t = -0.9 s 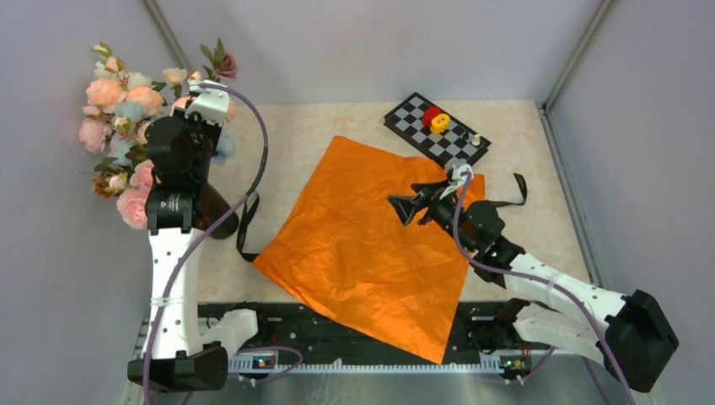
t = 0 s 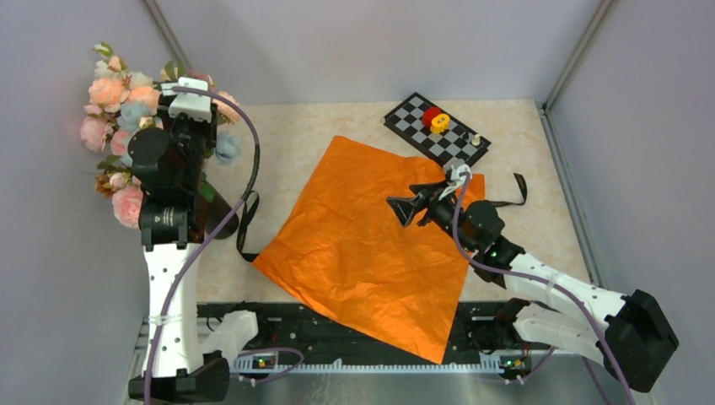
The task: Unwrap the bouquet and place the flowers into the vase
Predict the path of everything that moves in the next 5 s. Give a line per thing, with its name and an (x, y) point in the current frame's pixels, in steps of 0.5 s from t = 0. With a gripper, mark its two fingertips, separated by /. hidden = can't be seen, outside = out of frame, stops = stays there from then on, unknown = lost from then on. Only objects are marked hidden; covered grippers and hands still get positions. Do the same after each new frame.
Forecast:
mauve rose with leafy stem: (192, 90) hidden hidden hidden hidden hidden hidden hidden (170, 116) (170, 116) hidden
robot's left gripper: (187, 99)/(206, 102) (203, 112)/(203, 112) (199, 117)/(200, 117) (180, 114)/(181, 114) (172, 114)/(173, 114) (166, 112)/(167, 112) (161, 122)/(165, 121) (162, 124)/(200, 123) (156, 129)/(205, 125) (109, 124)/(167, 112) (136, 55)/(191, 51)
robot's right gripper: (389, 196)/(409, 185) (387, 198)/(408, 187) (386, 200)/(406, 188) (386, 200)/(407, 189) (386, 200)/(407, 189) (386, 199)/(406, 188) (386, 199)/(406, 188) (386, 199)/(406, 188) (388, 199)/(408, 188) (393, 187)/(418, 178) (417, 172)/(444, 167)

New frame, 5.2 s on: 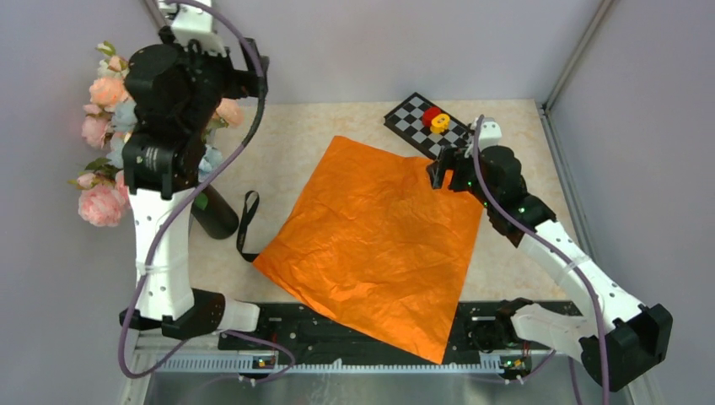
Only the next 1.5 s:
robot's left gripper: (215, 52)/(262, 57) (311, 137)/(345, 148) (297, 169)/(330, 173) (296, 170)/(329, 175)
robot's right gripper: (429, 166)/(457, 164) (448, 161)/(480, 161) (458, 171)/(490, 170) (458, 166)/(490, 166)

